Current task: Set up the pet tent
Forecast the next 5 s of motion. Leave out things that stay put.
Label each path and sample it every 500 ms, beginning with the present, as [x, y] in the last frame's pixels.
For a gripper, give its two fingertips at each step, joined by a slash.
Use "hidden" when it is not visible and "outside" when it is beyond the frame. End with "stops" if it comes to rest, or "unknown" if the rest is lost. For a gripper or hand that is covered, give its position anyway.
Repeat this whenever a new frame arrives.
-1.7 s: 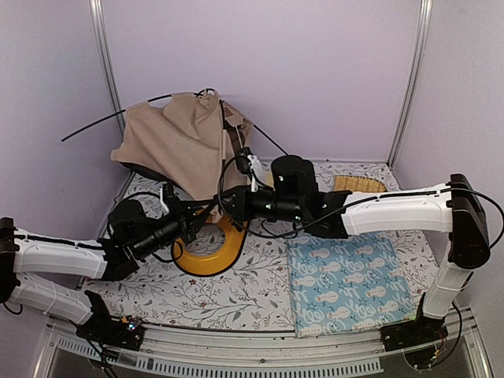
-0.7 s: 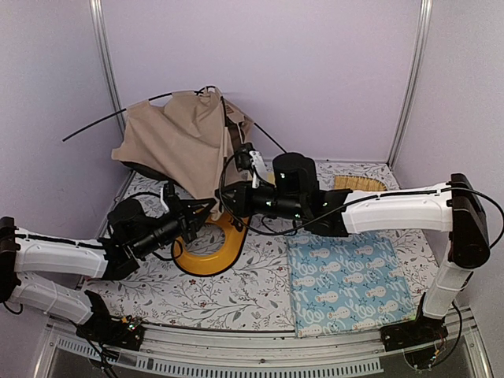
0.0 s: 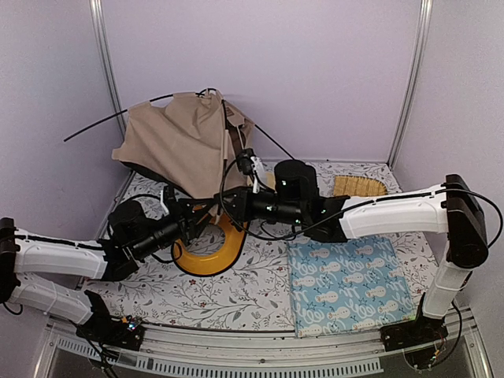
beige pet tent with black poles: [190, 150] [194, 143] [195, 139] [194, 139] [194, 139] [194, 139] [193, 139] [192, 140] [192, 141] [193, 144] [197, 149]
robot's left gripper: [215, 209]/[215, 201] [199, 209]/[203, 205] [214, 210]/[223, 216] [215, 201]/[223, 207] [217, 201]/[224, 207] [217, 200]/[221, 203] [220, 203]/[220, 203] [220, 205]/[220, 205] [214, 203]/[214, 203] [219, 203]/[219, 203] [201, 165]/[215, 172]
robot's right gripper: [218, 196]/[219, 196] [230, 188]/[231, 188] [222, 176]/[223, 176] [219, 178]/[220, 178] [218, 176]/[219, 176] [218, 177]/[219, 177] [217, 175]/[218, 175] [216, 178]/[217, 178] [216, 178]/[217, 178] [216, 179]/[216, 179] [232, 193]/[233, 193]

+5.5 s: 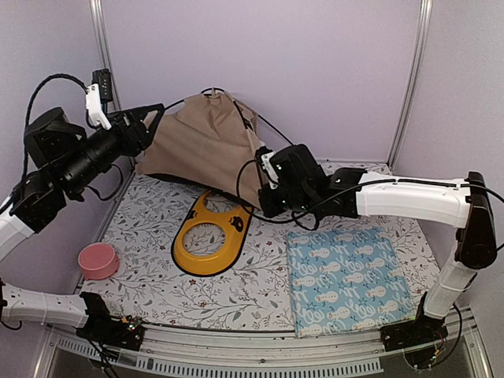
beige pet tent with black poles: [205, 150] [221, 177] [226, 193] [227, 193] [227, 193] [231, 190] [246, 185] [259, 187] [264, 193] [266, 193] [269, 187]
robot's left gripper: [148, 110]/[164, 108] [139, 116]/[157, 115] [159, 148]/[173, 150] [167, 166]/[179, 170] [170, 168]/[180, 172] [174, 176]/[181, 178] [187, 179]/[189, 180] [211, 197]/[212, 198] [220, 216]/[221, 216] [222, 216]/[224, 217] [232, 206]/[233, 206]
robot's right gripper: [261, 195]/[263, 194] [303, 213]/[312, 208] [292, 205]/[320, 192] [276, 167]/[303, 160] [261, 149]/[282, 143] [262, 139]/[263, 138] [271, 127]/[271, 127] [295, 127]/[295, 127] [301, 136]/[301, 136] [304, 127]/[324, 125] [282, 173]/[299, 171]

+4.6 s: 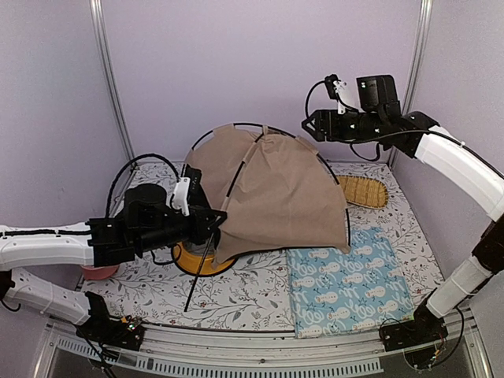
beige pet tent with black poles: [266, 193] [270, 185] [278, 175] [284, 168] [289, 165] [284, 167] [281, 162] [282, 156] [286, 160] stops
robot's left gripper: [224, 215]/[225, 215] [233, 203]/[235, 203] [245, 186]/[246, 186] [252, 176]/[254, 175] [256, 174]/[258, 174] [246, 170]/[257, 170] [213, 174]/[230, 177] [203, 209]/[216, 214] [223, 220]/[232, 225] [235, 218]/[242, 224] [236, 206]/[244, 211]
robot's right gripper: [302, 126]/[322, 125] [274, 192]/[289, 190] [235, 241]/[249, 235] [227, 258]/[239, 254] [230, 260]/[235, 258] [230, 259]/[231, 259] [230, 253]/[231, 253] [232, 239]/[233, 238] [228, 215]/[229, 215] [226, 212]/[227, 213] [225, 211]/[225, 211]

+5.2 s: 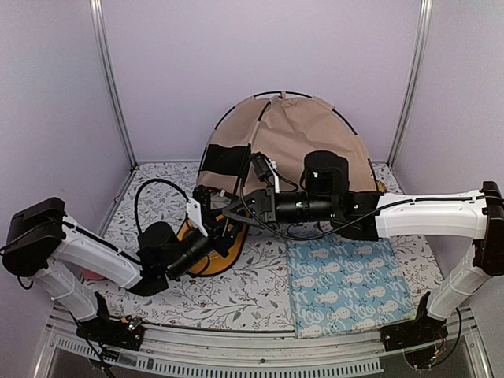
beige pet tent with black poles: [285, 161] [284, 161] [285, 160] [286, 153] [292, 152] [288, 151] [287, 152] [287, 152] [285, 154] [282, 157] [282, 162]
robot's left gripper: [237, 208]/[245, 213] [239, 208]/[246, 212] [244, 211]/[244, 211] [240, 223]/[241, 223] [239, 228]/[239, 229] [237, 225]/[238, 225] [237, 223]/[237, 223] [235, 222]/[236, 223] [235, 227]/[236, 227] [230, 228]/[231, 228] [226, 225]/[230, 227]
robot's right gripper: [225, 211]/[225, 211] [224, 212]/[225, 212] [225, 210]/[225, 210] [236, 188]/[237, 188] [238, 182]/[239, 182] [238, 187]/[239, 187] [238, 191]/[239, 191] [239, 192]/[239, 192] [234, 202]/[235, 202] [228, 206]/[229, 206] [228, 208]/[229, 208]

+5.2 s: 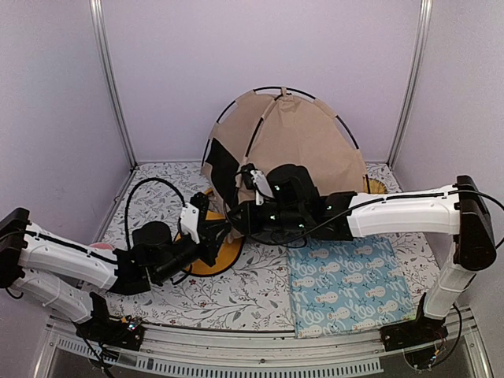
beige pet tent with black poles: [283, 165] [267, 186] [260, 184] [251, 185] [247, 190] [247, 193] [247, 192] [242, 177] [238, 161] [233, 146] [227, 141]
robot's left gripper: [225, 220]/[229, 223] [214, 214]/[226, 220] [203, 190]/[219, 195] [184, 187]/[204, 191] [182, 202]/[198, 206] [180, 209]/[196, 212] [174, 207]/[192, 210] [158, 175]/[175, 177] [203, 158]/[218, 164] [239, 185]/[255, 194] [229, 191]/[251, 198]
robot's right gripper: [228, 217]/[229, 217] [225, 218]/[240, 216] [231, 207]/[259, 202] [246, 175]/[273, 169] [295, 140]/[321, 137] [276, 144]/[295, 139] [279, 144]/[280, 144] [295, 119]/[296, 119] [287, 109]/[289, 110] [264, 106]/[266, 106] [249, 101]/[251, 101]

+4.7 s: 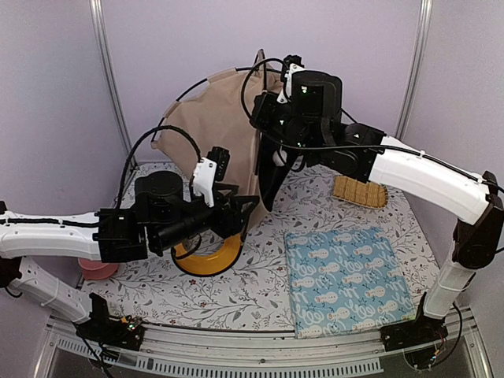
beige pet tent with black poles: [231, 140] [224, 142] [222, 142] [241, 155] [257, 164] [245, 145] [230, 138] [230, 149] [229, 148] [230, 149] [233, 159]
robot's left gripper: [239, 189]/[258, 199] [225, 191]/[247, 198] [226, 190]/[243, 195] [223, 188]/[224, 189] [192, 173]/[194, 173] [174, 151]/[175, 152] [161, 140]/[163, 141] [153, 139]/[154, 140] [153, 139]/[154, 140] [153, 139]/[154, 140] [156, 137]/[158, 138]
robot's right gripper: [257, 100]/[259, 100] [246, 103]/[248, 104] [246, 104]/[248, 104] [241, 106]/[248, 107] [236, 100]/[266, 101] [323, 119]/[349, 118] [326, 178]/[349, 173] [314, 223]/[330, 216] [317, 275]/[326, 269] [325, 285]/[330, 282] [320, 284]/[321, 284]

